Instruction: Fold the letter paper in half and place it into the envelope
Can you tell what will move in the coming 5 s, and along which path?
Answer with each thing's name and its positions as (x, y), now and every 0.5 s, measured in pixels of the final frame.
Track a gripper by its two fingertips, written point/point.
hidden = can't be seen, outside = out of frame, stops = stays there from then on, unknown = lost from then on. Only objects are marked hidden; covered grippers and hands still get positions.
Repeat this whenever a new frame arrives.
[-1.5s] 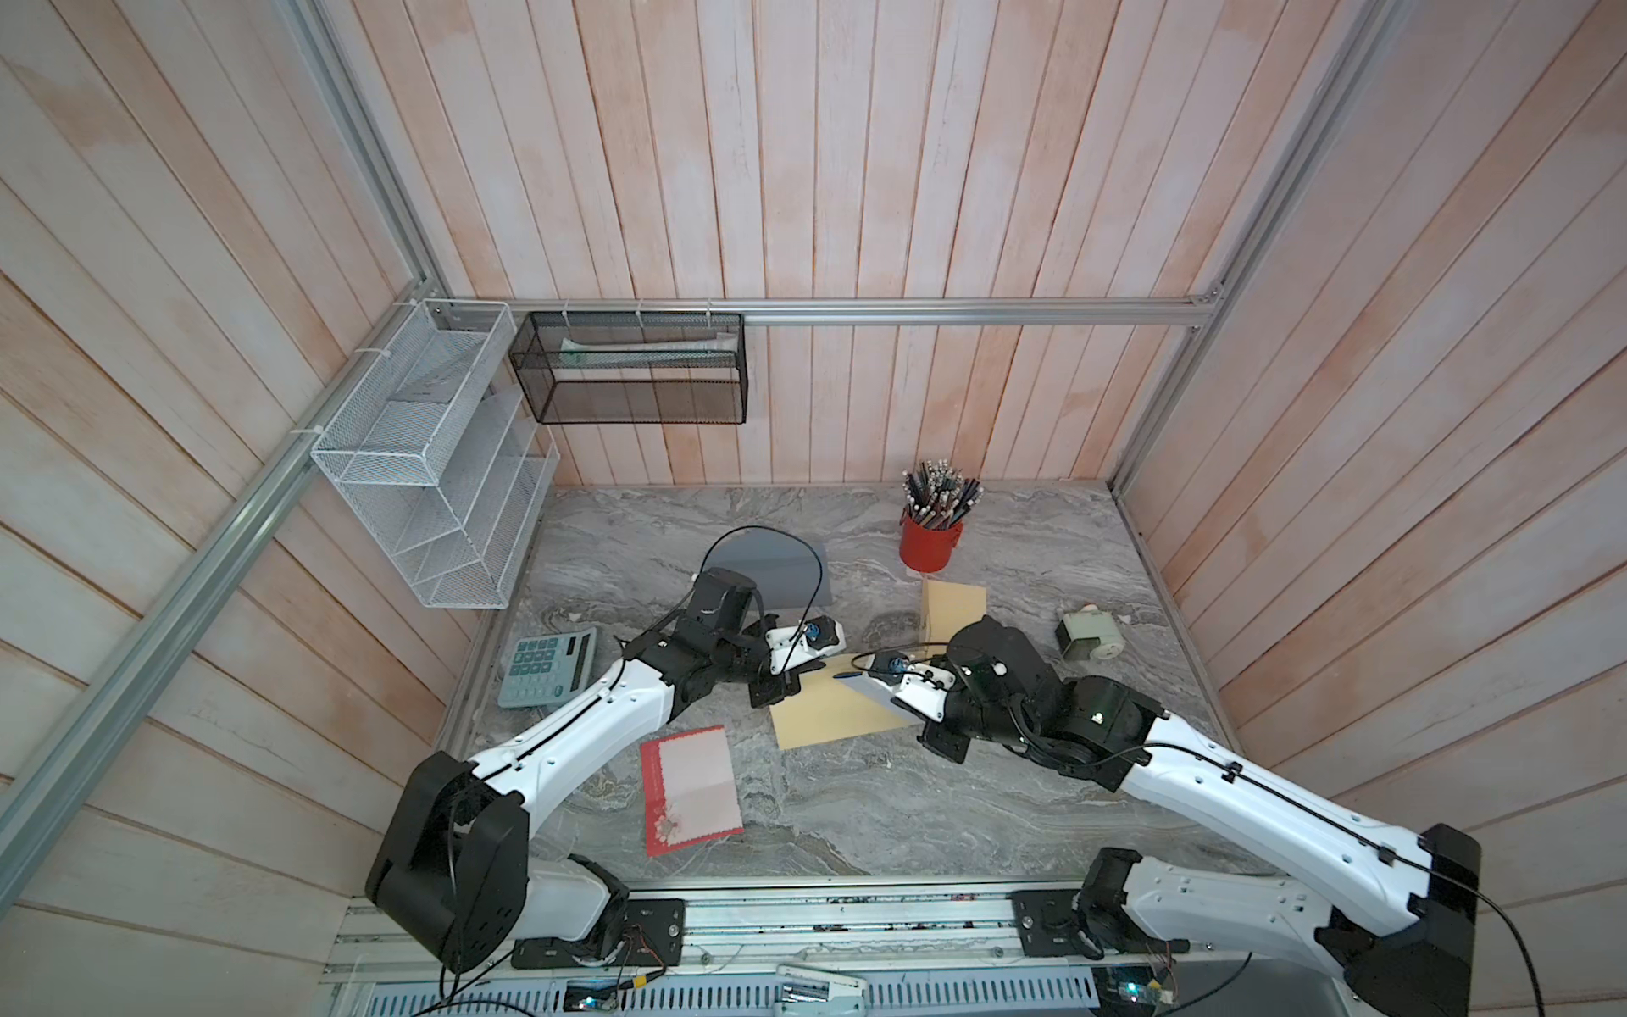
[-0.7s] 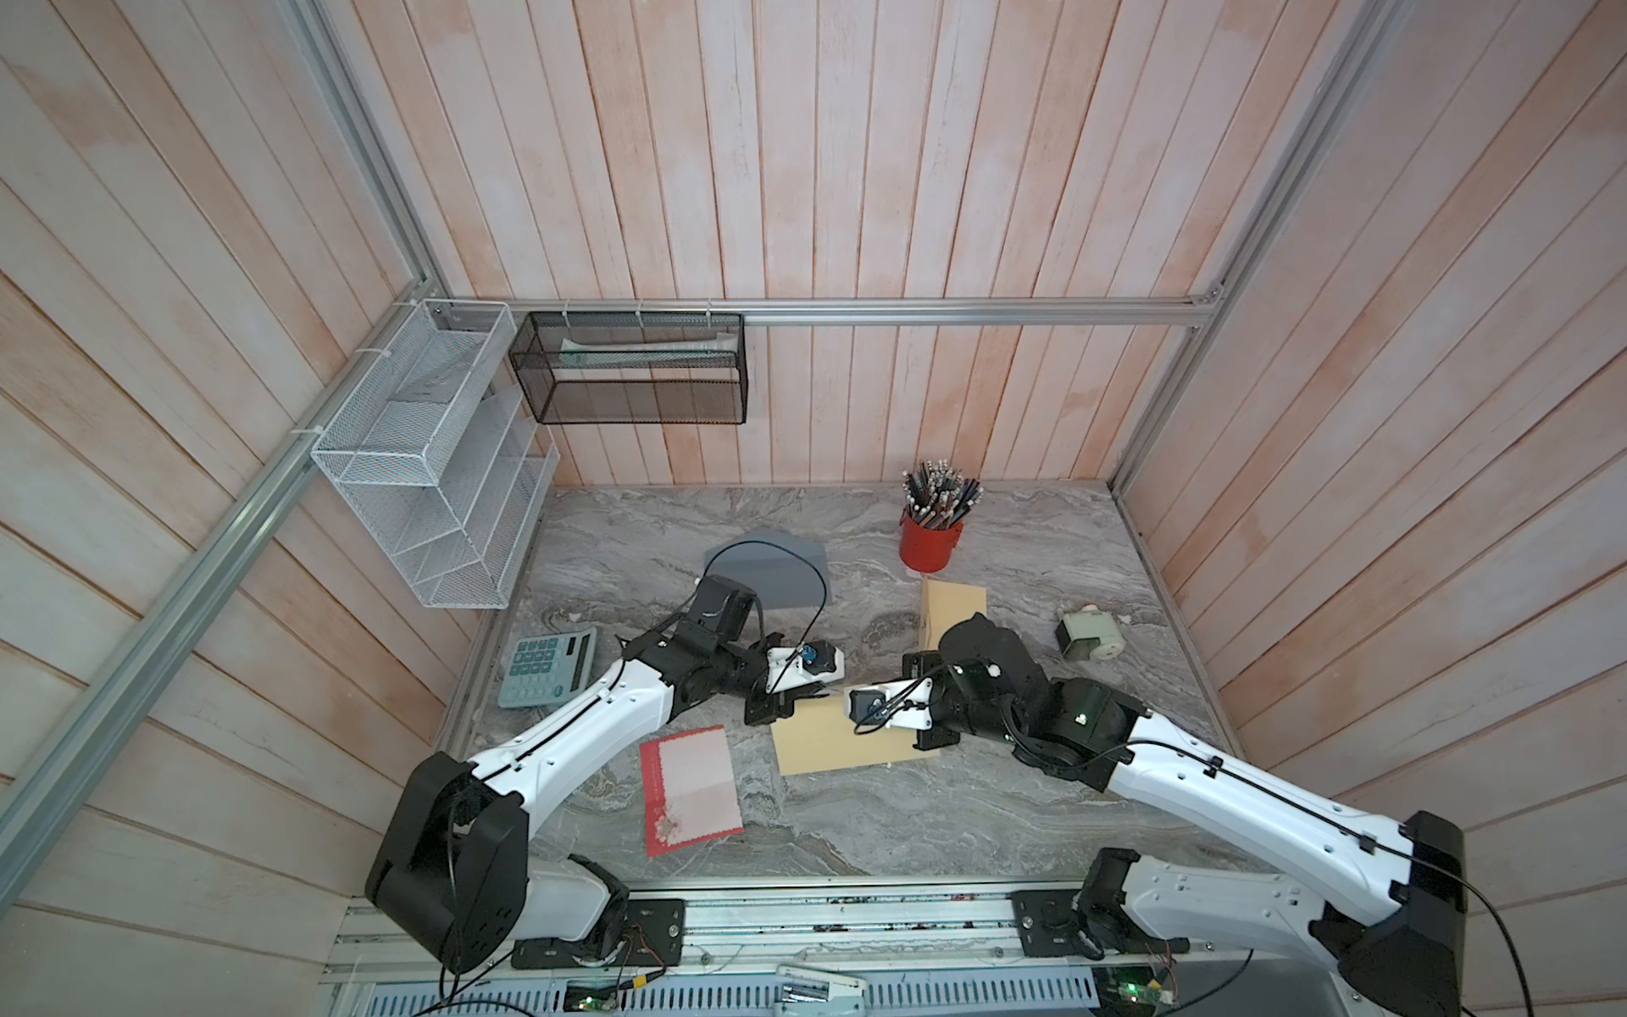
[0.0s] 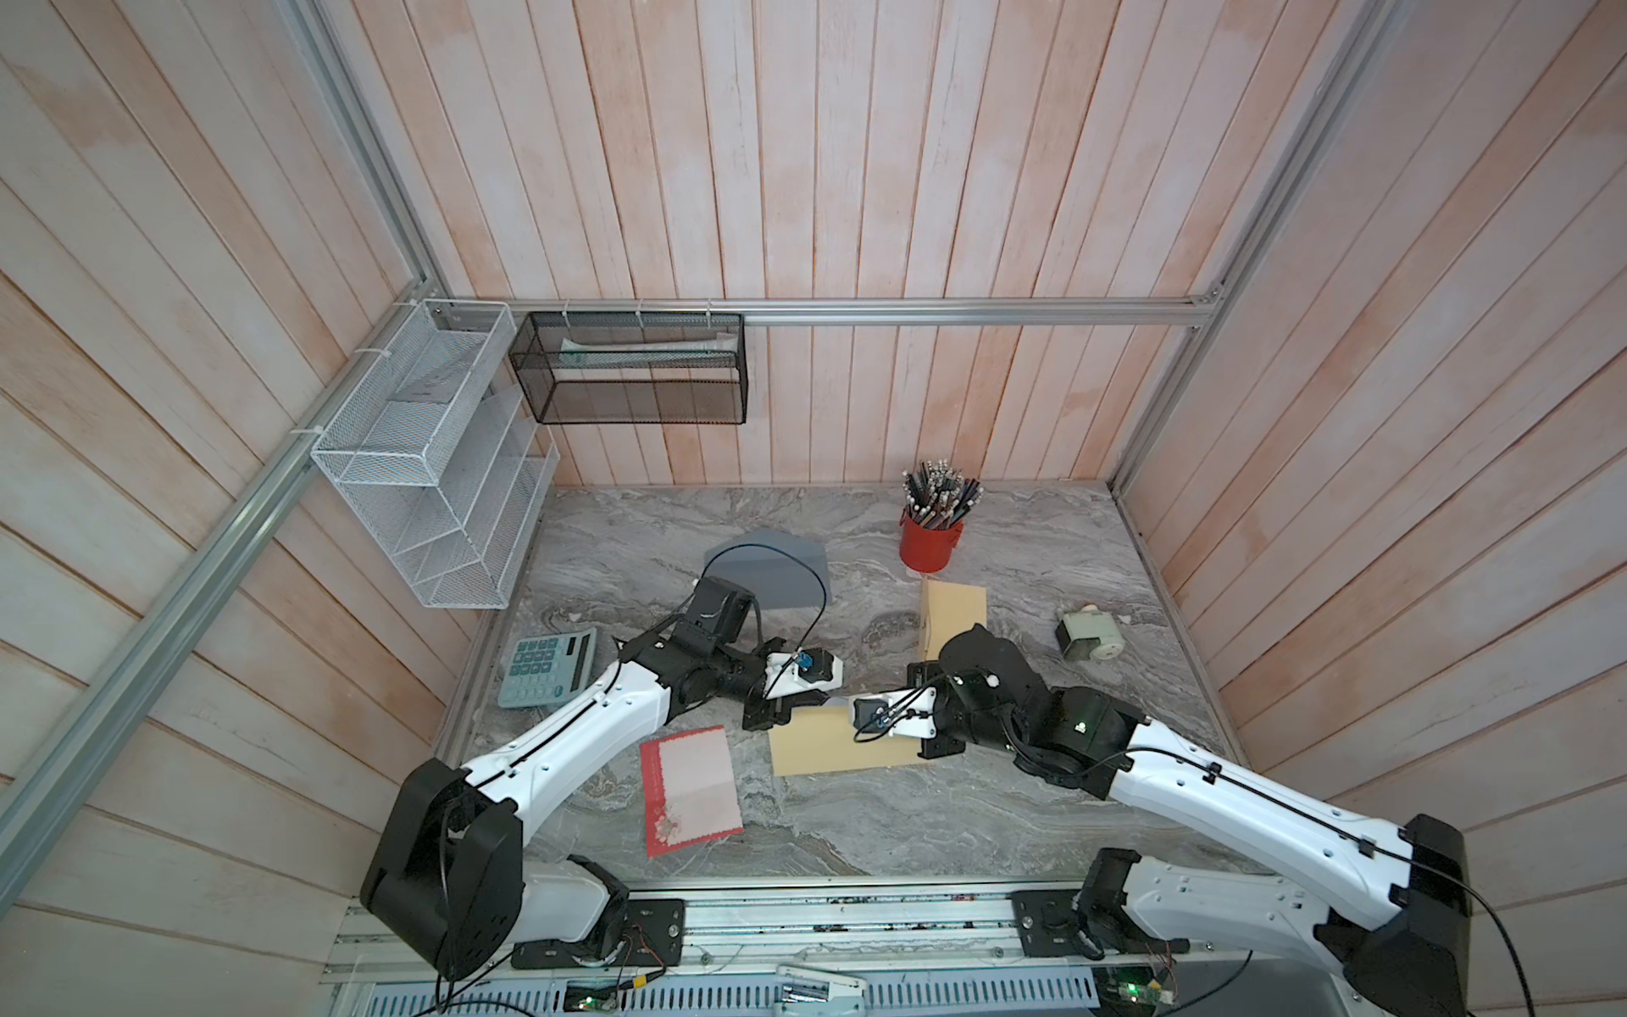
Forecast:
robot's right gripper: (884, 696)/(884, 695) (886, 707)/(886, 706) (884, 715)/(884, 714) (880, 718)/(884, 695) (880, 707)/(881, 706) (873, 715)/(873, 714) (863, 719)/(864, 718) (867, 715)/(867, 714) (859, 722)/(859, 721) (852, 727)/(856, 715) (862, 738)/(874, 706)

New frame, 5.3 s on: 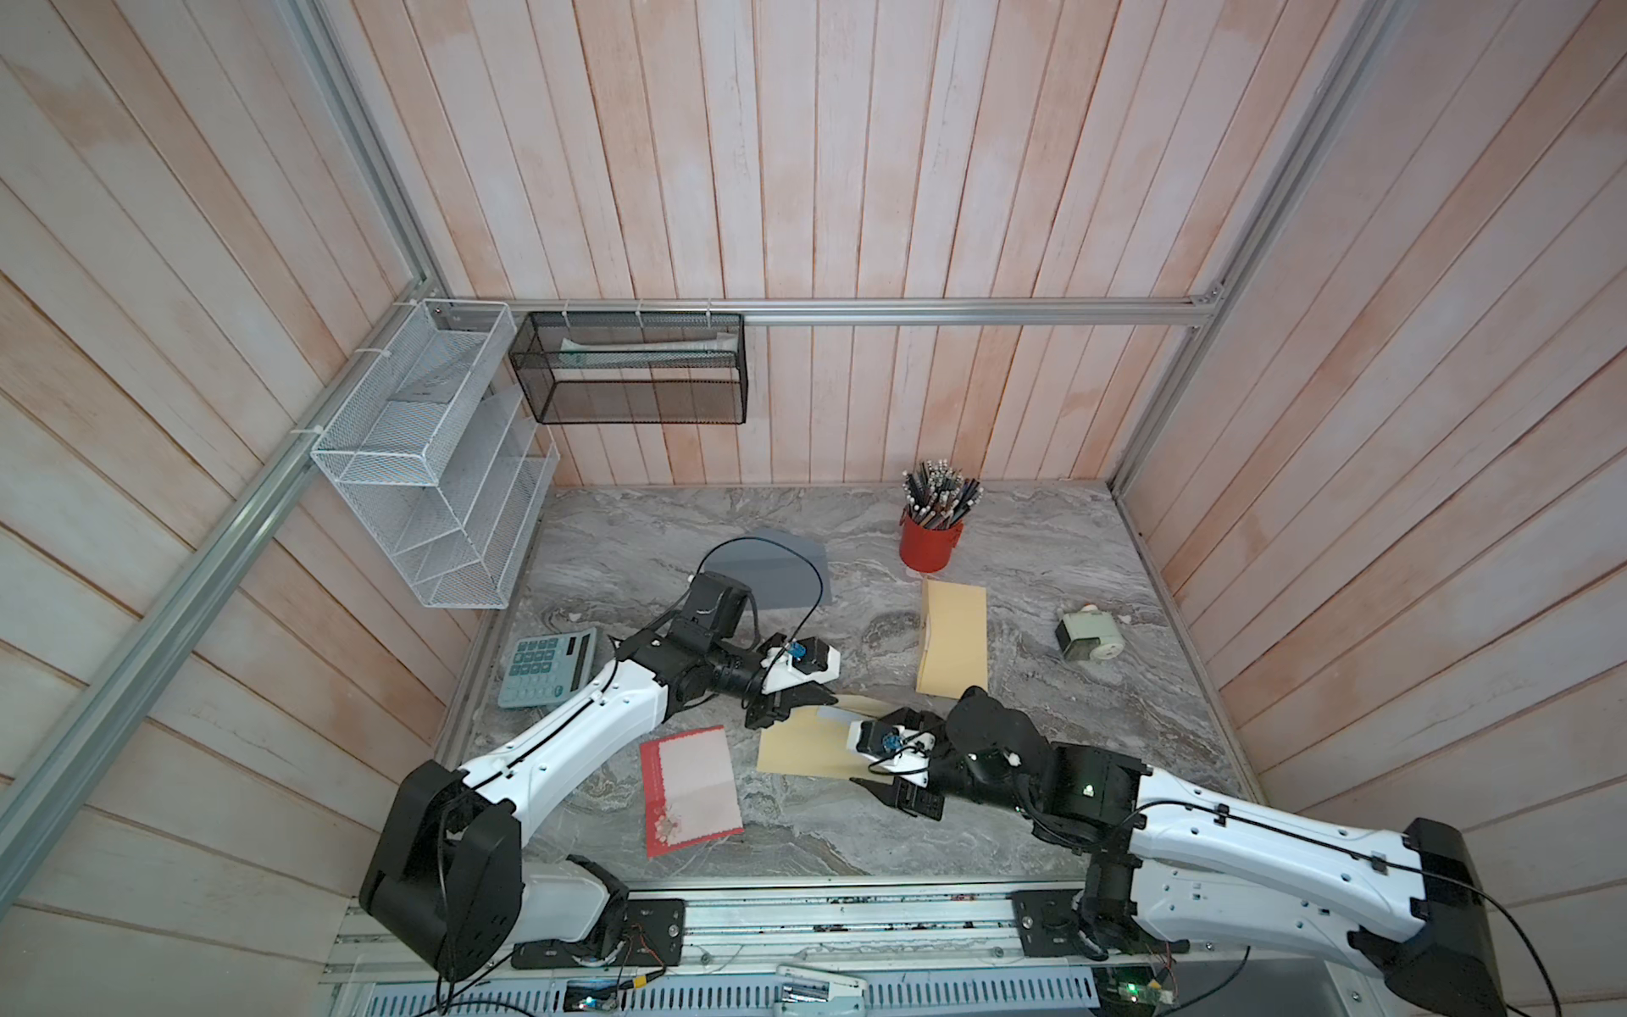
tan envelope: (839, 737) (839, 736) (839, 735) (841, 730) (843, 723) (845, 713) (842, 701) stops
robot's left gripper: (835, 701)/(835, 702) (835, 701)/(835, 702) (835, 700)/(834, 701) (836, 700)/(836, 700) (838, 696)/(838, 697) (840, 692)/(840, 693) (828, 667)/(828, 668) (793, 661)/(793, 661) (791, 670)/(791, 670) (797, 680)/(797, 680) (789, 685)/(803, 679)
robot's right gripper: (853, 776)/(865, 727) (836, 758)/(852, 710) (828, 750)/(844, 703) (826, 751)/(842, 705) (829, 746)/(847, 699) (824, 746)/(843, 699) (875, 677)/(914, 639) (882, 640)/(915, 629) (849, 668)/(865, 664) (843, 687)/(850, 687) (857, 700)/(860, 701)

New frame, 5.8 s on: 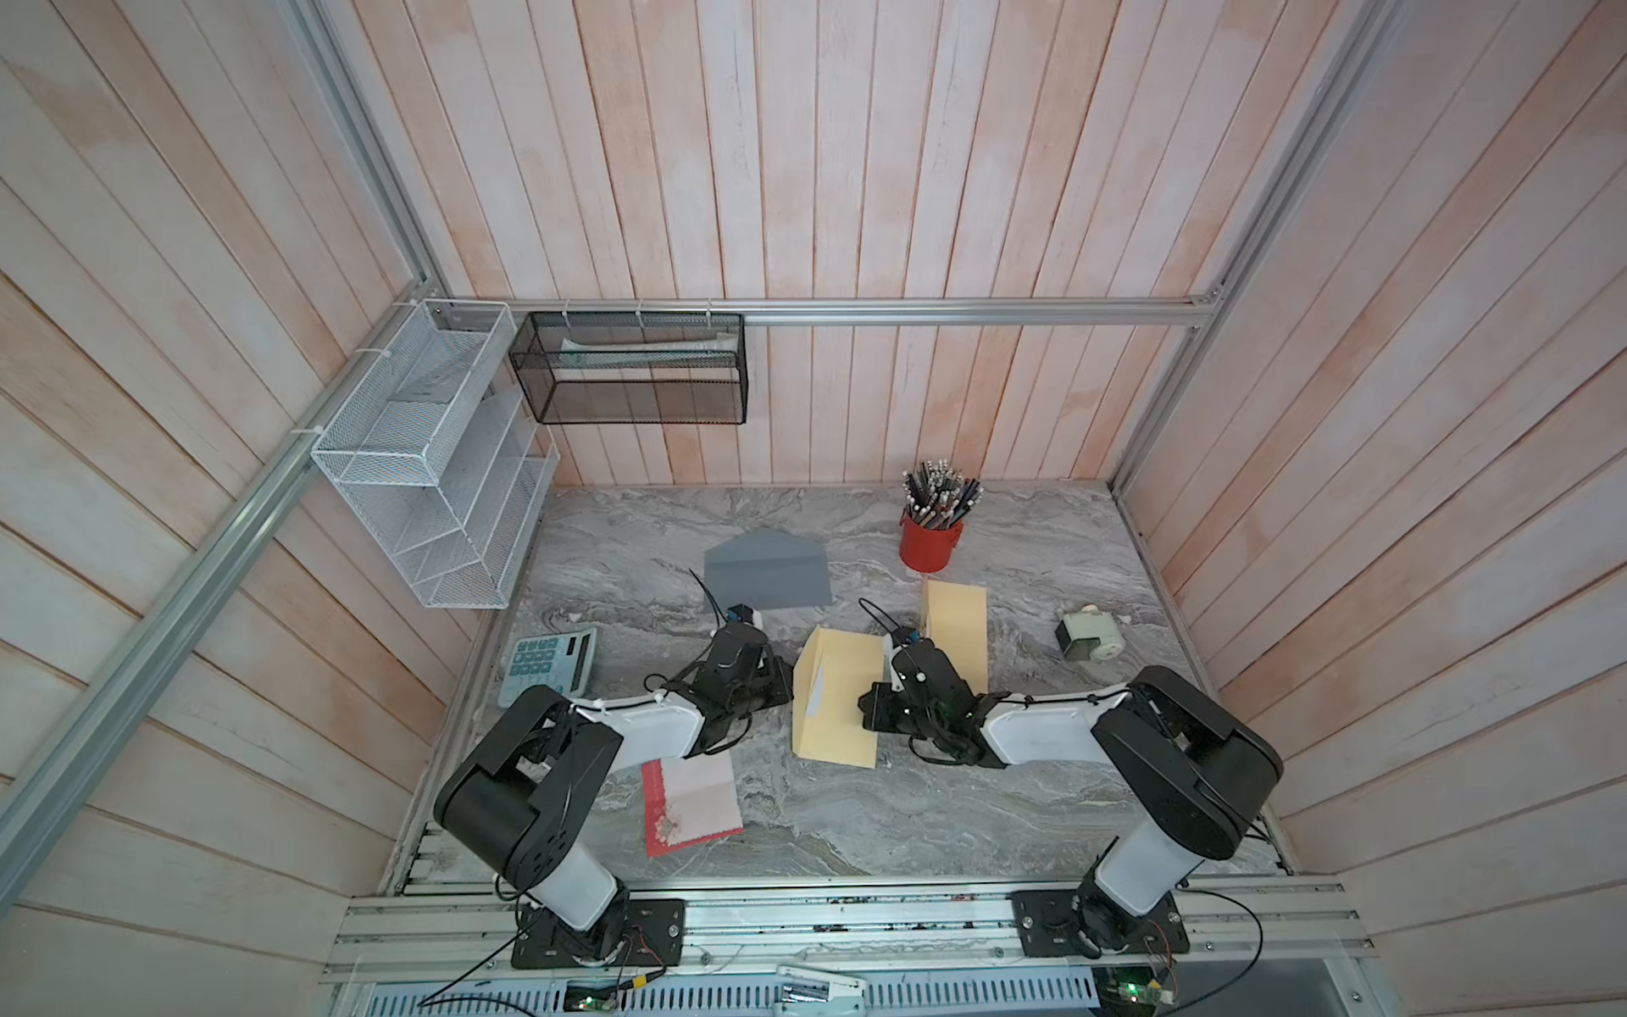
tan envelope: (839, 697) (848, 698) (854, 699) (854, 699) (873, 674) (892, 648) stops
robot's left gripper: (782, 675)/(794, 672) (818, 706)/(829, 704) (823, 708)/(833, 706) (823, 707)/(832, 705) (794, 679)/(815, 672) (737, 667)/(767, 655) (700, 661)/(737, 645) (663, 722)/(714, 689) (643, 802)/(695, 753) (641, 829)/(694, 778) (685, 804)/(736, 760)
robot's right gripper: (859, 702)/(860, 703) (856, 701)/(857, 702) (846, 668)/(847, 668) (843, 689)/(843, 689) (860, 672)/(861, 672) (885, 634)/(888, 634) (848, 609)/(882, 606) (838, 670)/(882, 663) (843, 657)/(889, 651) (856, 650)/(901, 647) (858, 647)/(904, 644)

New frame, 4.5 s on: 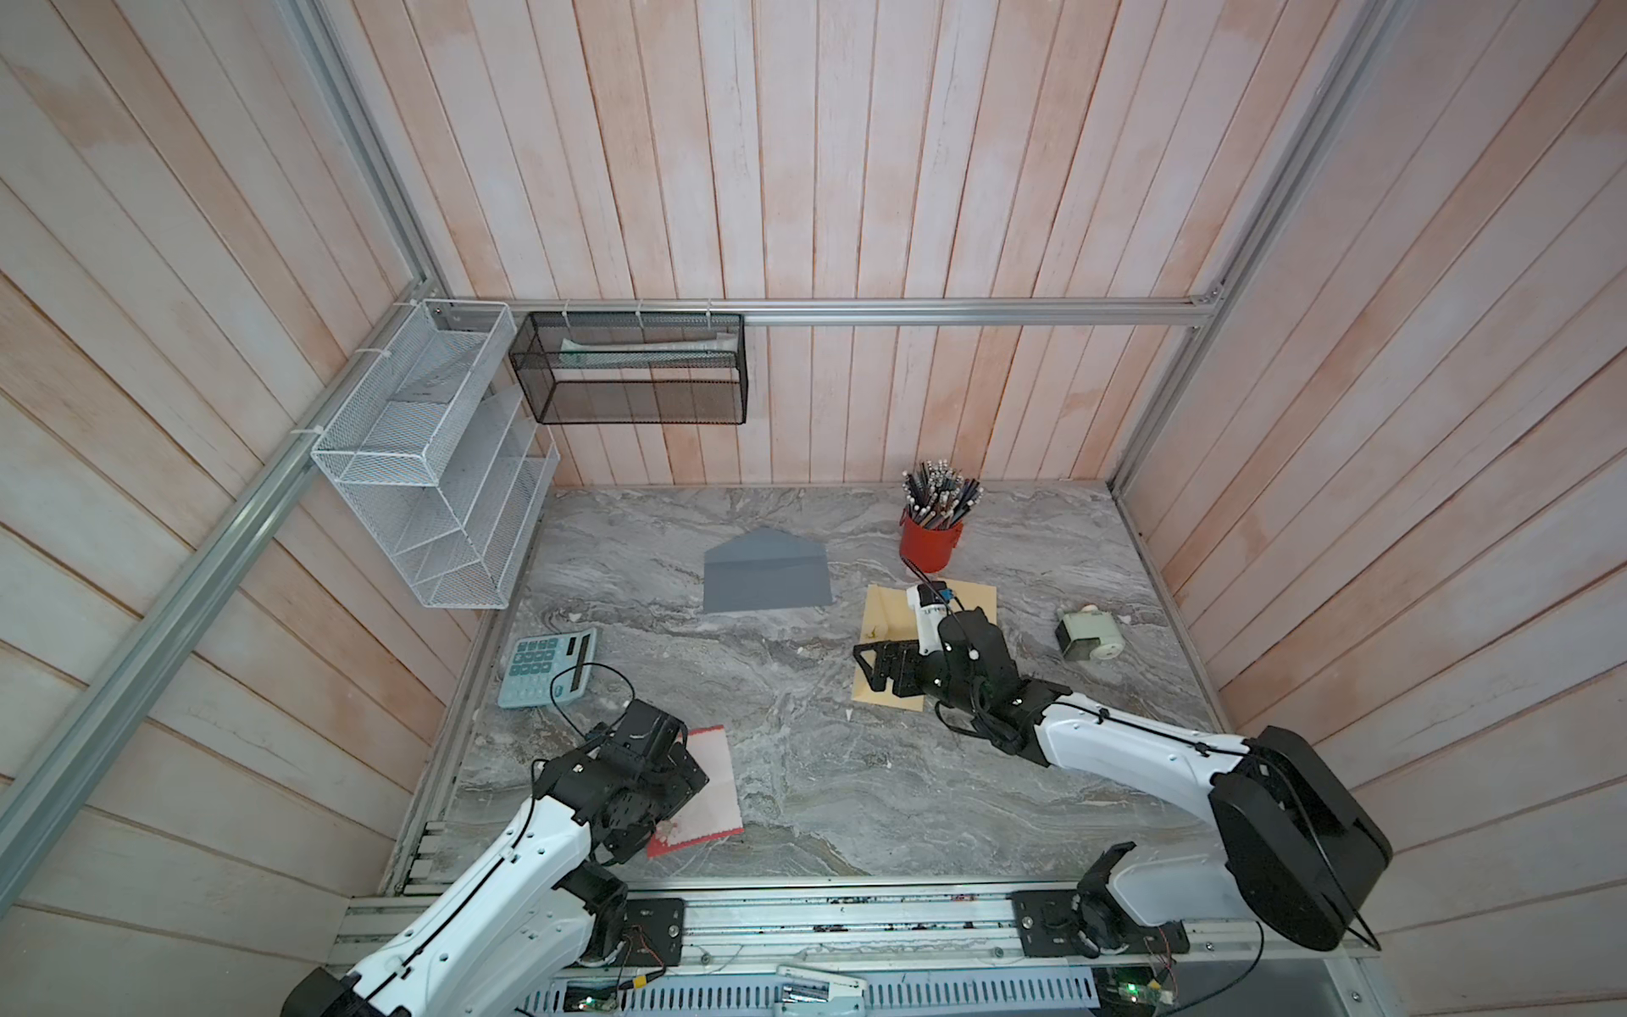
red and white letter paper: (689, 788) (707, 763) (752, 717) (752, 704) (750, 707) (750, 709) (755, 707) (768, 707) (779, 710) stops
robot's left gripper: (641, 829)/(694, 778) (684, 804)/(736, 760) (764, 757)/(814, 726) (724, 693)/(771, 664) (673, 699)/(716, 664) (675, 706)/(716, 672) (701, 704)/(733, 673) (746, 698)/(772, 676) (770, 723)/(796, 699) stops
robot's right gripper: (856, 650)/(901, 647) (858, 647)/(904, 644) (877, 641)/(922, 641) (852, 655)/(889, 654) (788, 683)/(801, 681) (793, 699)/(802, 698) (797, 701)/(805, 700) (795, 701)/(803, 700) (795, 701)/(803, 700) (803, 672)/(810, 671) (799, 694)/(806, 694)

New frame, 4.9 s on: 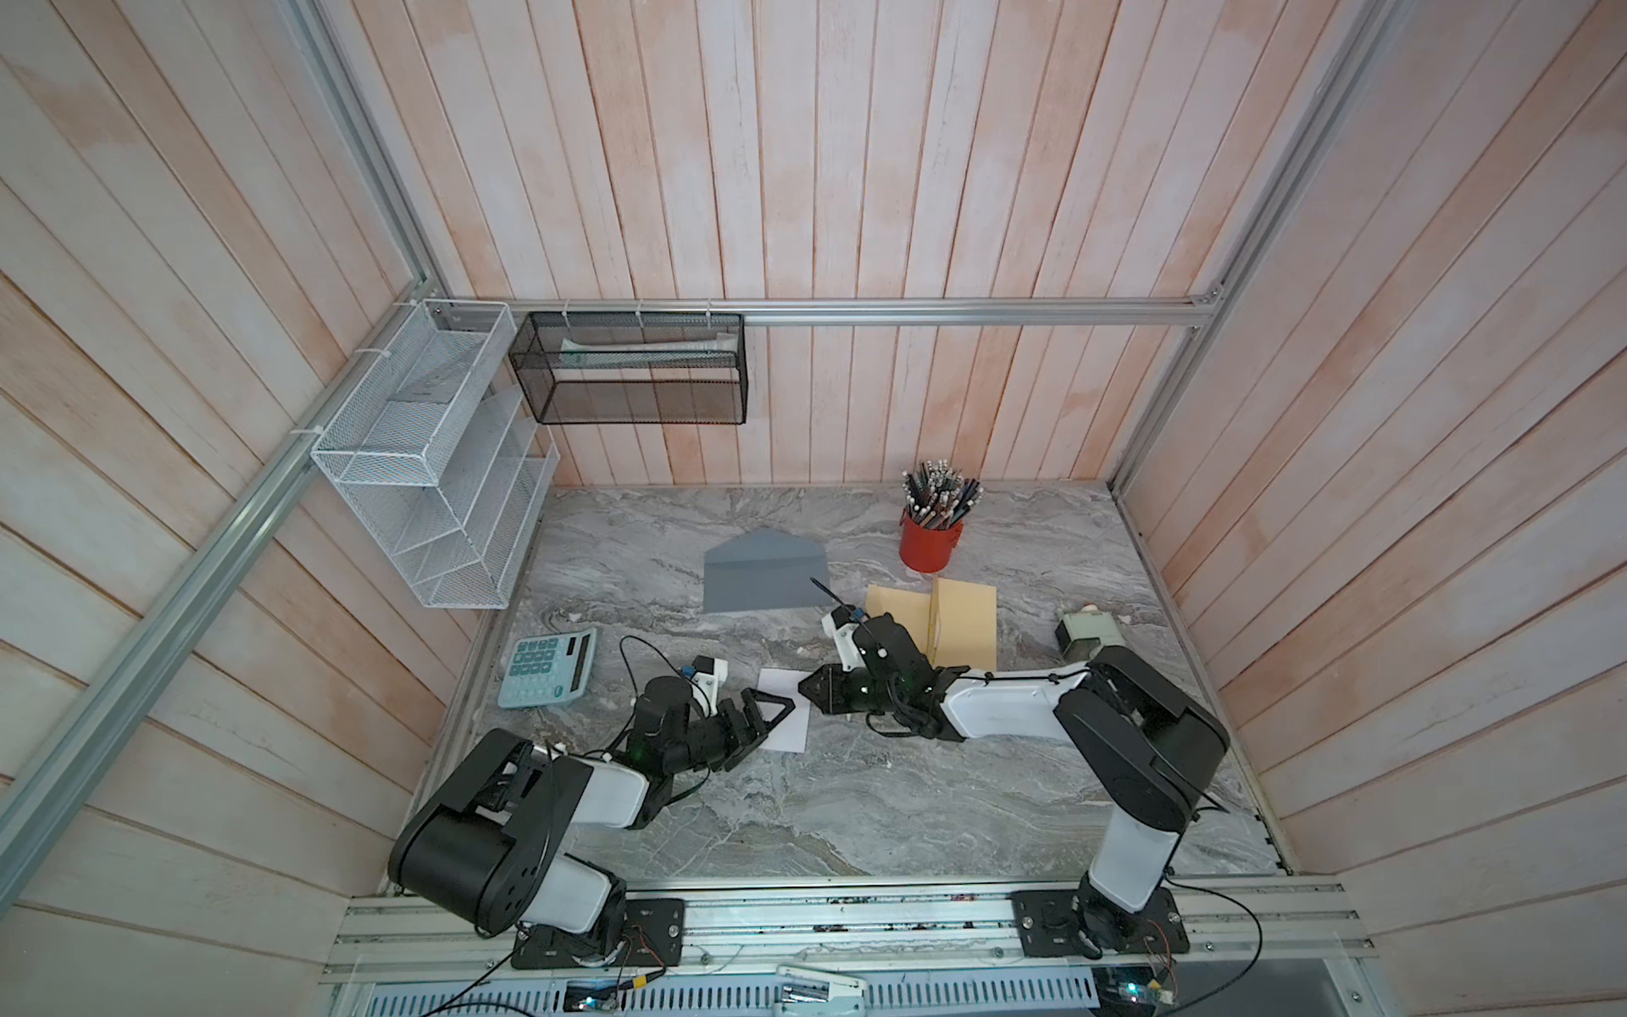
red and white letter paper: (783, 709) (781, 710) (779, 711) (780, 712) (784, 711) (789, 701) (798, 682) (806, 669) (806, 664) (850, 638) (894, 630)
robot's left gripper: (766, 731)/(792, 705) (759, 694)/(790, 676) (734, 711)/(767, 692) (753, 708)/(779, 695) (769, 706)/(780, 699) (778, 709)/(779, 708) (786, 681)/(787, 681) (792, 675)/(792, 675) (793, 669)/(793, 669) (790, 657)/(795, 655) (734, 554)/(777, 544)
robot's right gripper: (799, 688)/(806, 687) (800, 702)/(807, 701) (800, 701)/(806, 701) (796, 699)/(802, 699) (794, 698)/(800, 698) (798, 697)/(806, 697) (825, 646)/(845, 642) (818, 673)/(833, 668) (814, 667)/(818, 666) (821, 660)/(821, 660) (906, 633)/(907, 633)

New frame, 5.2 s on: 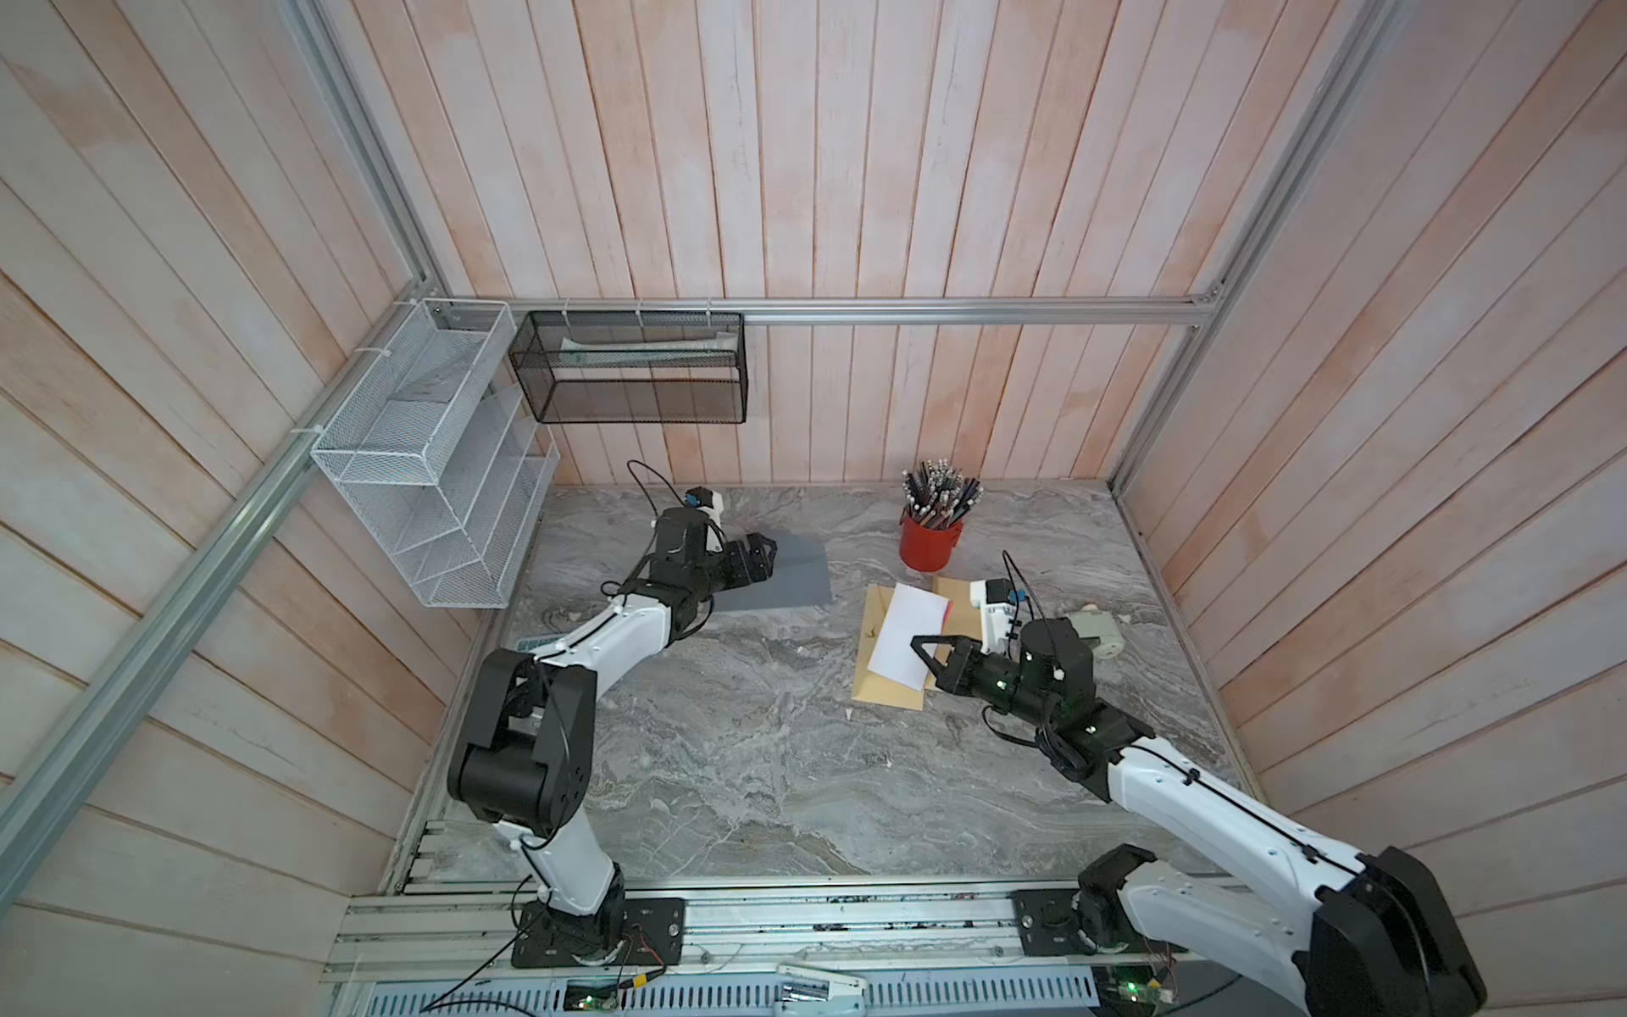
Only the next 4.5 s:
gray envelope: (765, 572) (765, 572) (760, 576) (752, 581) (744, 608) (735, 643) (737, 648) (737, 648) (737, 648) (749, 632)
robot's left gripper: (728, 557)/(774, 546) (727, 553)/(774, 547) (730, 574)/(774, 570) (726, 594)/(768, 589) (738, 643)/(779, 638) (738, 675)/(780, 669) (685, 691)/(717, 677) (690, 690)/(713, 678) (696, 667)/(709, 660) (717, 643)/(718, 642)

